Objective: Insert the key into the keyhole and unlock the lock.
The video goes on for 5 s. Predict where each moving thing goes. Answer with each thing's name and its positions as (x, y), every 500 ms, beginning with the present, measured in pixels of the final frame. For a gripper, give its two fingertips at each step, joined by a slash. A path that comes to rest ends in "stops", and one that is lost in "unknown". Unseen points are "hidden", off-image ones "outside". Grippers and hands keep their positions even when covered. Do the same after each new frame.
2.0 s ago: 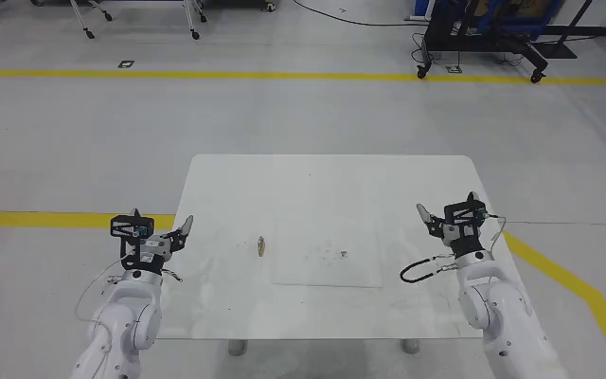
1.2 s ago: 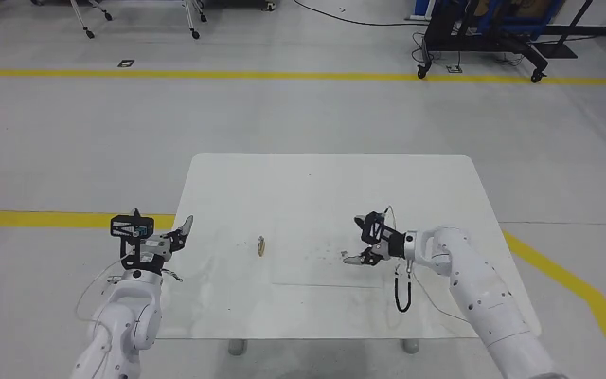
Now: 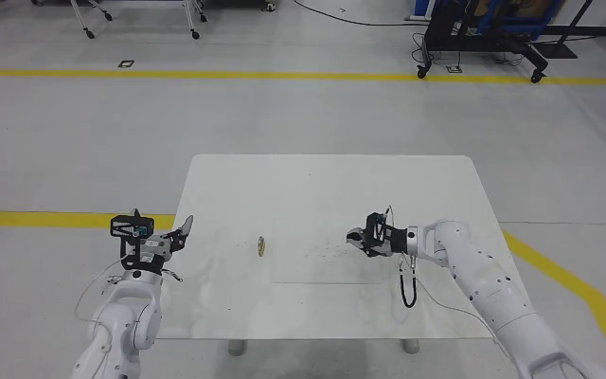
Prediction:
small silver key: (347, 241) (358, 231) (358, 231) (358, 231) (350, 228) (336, 216) (331, 207) (322, 210) (312, 212) (306, 213) (303, 214)
robot's left gripper: (135, 211)/(196, 218) (135, 211)/(196, 218) (135, 211)/(196, 218) (135, 211)/(196, 218) (136, 207)/(199, 215) (246, 207)/(271, 213) (256, 200)/(281, 210) (290, 210)/(281, 207) (302, 213)/(300, 214) stops
robot's right gripper: (345, 240)/(345, 240) (357, 230)/(357, 230) (357, 230)/(357, 230) (357, 230)/(357, 230) (355, 229)/(355, 229) (333, 212)/(333, 211) (337, 201)/(337, 201) (325, 204)/(325, 204) (314, 206)/(314, 206) (309, 208)/(309, 208) (308, 209)/(307, 209)

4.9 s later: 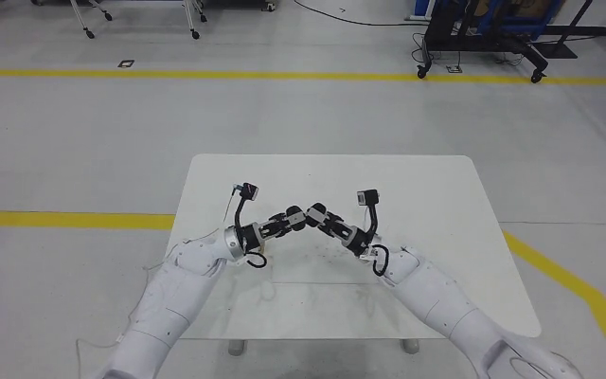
small silver key: (305, 214) (294, 214) (299, 231) (304, 241) (305, 243) (306, 241) (328, 225) (333, 221) stops
robot's left gripper: (305, 214)/(305, 214) (291, 213)/(291, 213) (301, 236)/(301, 236) (302, 240)/(302, 240) (303, 242)/(303, 242) (302, 239)/(303, 241) (256, 203)/(265, 215) (237, 230)/(271, 260) (248, 234)/(272, 254) (257, 236)/(263, 240) (259, 239)/(260, 240)
robot's right gripper: (307, 210)/(307, 210) (316, 212)/(309, 211) (314, 244)/(320, 225) (309, 241)/(312, 234) (305, 242)/(306, 239) (307, 240)/(307, 240) (337, 221)/(337, 220) stops

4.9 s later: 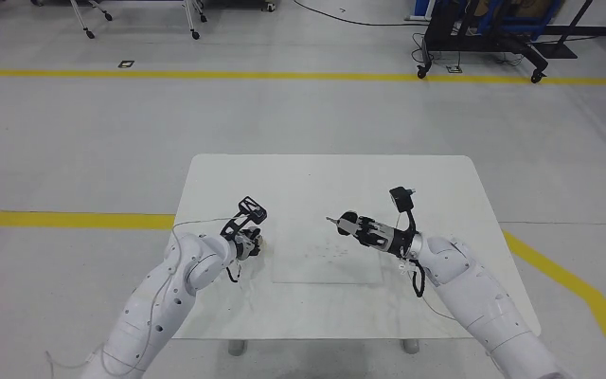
small silver key: (333, 221) (333, 221) (333, 221) (333, 221) (333, 221) (333, 221) (337, 211) (333, 208) (360, 180) (352, 183) (345, 185)
brass padlock: (260, 244) (260, 240) (260, 241) (260, 242) (262, 240) (268, 231) (278, 220) (287, 210) (293, 183) (298, 189) (303, 195)
robot's left gripper: (260, 238)/(261, 239) (255, 231)/(256, 232) (261, 237)/(262, 238) (256, 236)/(262, 240) (260, 237)/(261, 238) (273, 218)/(273, 218) (278, 211)/(278, 211) (286, 202)/(286, 202) (300, 176)/(300, 176) (309, 178)/(309, 177) (310, 190)/(310, 189)
robot's right gripper: (337, 221)/(337, 220) (337, 221)/(337, 220) (337, 221)/(337, 220) (337, 221)/(337, 220) (337, 221)/(337, 220) (337, 221)/(337, 220) (342, 212)/(342, 212) (338, 208)/(338, 208) (364, 182)/(364, 182) (363, 184)/(363, 184) (340, 185)/(340, 185)

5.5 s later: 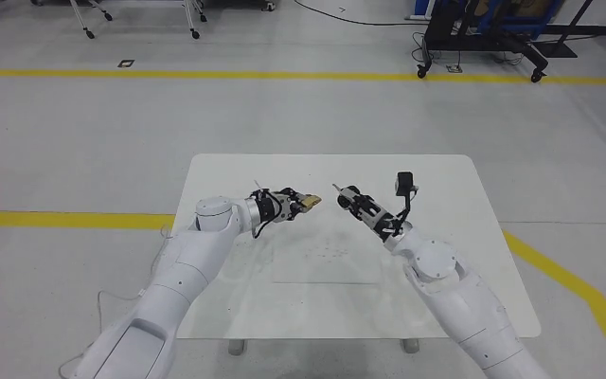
small silver key: (337, 188) (333, 205) (330, 219) (331, 217) (331, 213) (330, 214) (329, 216) (330, 215) (332, 215) (334, 214) (338, 207)
brass padlock: (309, 201) (311, 201) (313, 201) (316, 203) (319, 205) stops
robot's left gripper: (312, 197)/(312, 197) (315, 197)/(315, 197) (316, 198)/(316, 197) (319, 199)/(319, 199) (322, 201)/(322, 201) (320, 200)/(320, 199) (322, 202)/(322, 201) stops
robot's right gripper: (341, 189)/(341, 189) (336, 217)/(336, 217) (333, 219)/(333, 219) (337, 217)/(337, 218) (333, 211)/(333, 212) (330, 216)/(330, 216) (331, 215)/(331, 215) (333, 212)/(333, 213) (336, 210)/(336, 211) (332, 213)/(333, 213) (340, 201)/(340, 202)

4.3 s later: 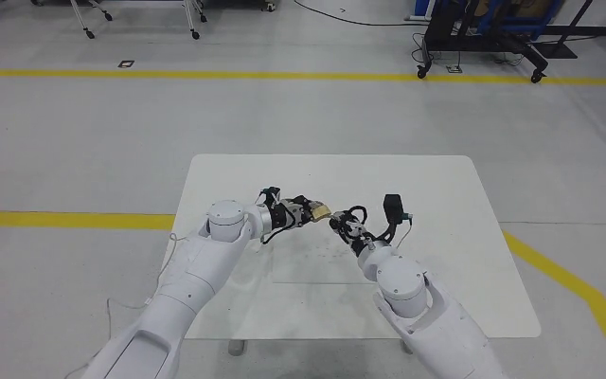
small silver key: (332, 216) (336, 210) (340, 204) (339, 201) (333, 203) (331, 207) (326, 210) (325, 213) (333, 213) (333, 219) (331, 222)
robot's left gripper: (324, 206)/(324, 205) (321, 205)/(321, 205) (318, 200)/(318, 200) (324, 209)/(324, 208) (322, 203)/(322, 203) (322, 201)/(322, 201) (321, 199)/(320, 198) (320, 198)/(320, 198) (317, 194)/(317, 193) (322, 202)/(322, 201) (323, 204)/(323, 204)
robot's right gripper: (335, 211)/(335, 212) (336, 207)/(336, 207) (340, 201)/(340, 202) (345, 196)/(345, 197) (336, 200)/(336, 200) (330, 204)/(330, 204) (326, 209)/(326, 209) (324, 214)/(325, 214) (336, 217)/(336, 218) stops

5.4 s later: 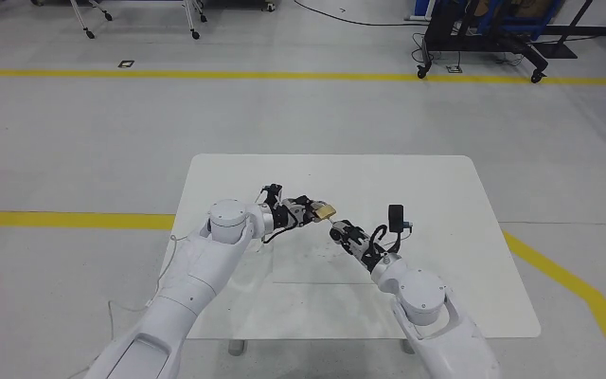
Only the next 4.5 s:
small silver key: (331, 222) (333, 221) (333, 221) (334, 221) (333, 219) (332, 218) (333, 217) (334, 218) (329, 210) (323, 201)
brass padlock: (324, 210) (324, 211) (324, 211) (324, 211) (324, 212) (324, 212) (324, 211) (325, 212) (320, 204) (315, 193)
robot's left gripper: (326, 206)/(326, 205) (325, 205)/(325, 205) (326, 207)/(326, 207) (324, 206)/(324, 205) (324, 205)/(324, 205) (325, 206)/(325, 206) (325, 207)/(325, 206) (325, 207)/(326, 207) (323, 201)/(323, 201) (310, 181)/(310, 180)
robot's right gripper: (334, 221)/(334, 222) (336, 221)/(336, 221) (336, 220)/(336, 220) (335, 219)/(335, 219) (331, 219)/(331, 219) (330, 217)/(330, 218) (334, 210)/(336, 222) (336, 216)/(336, 217) (334, 207)/(335, 222) (342, 210)/(342, 211)

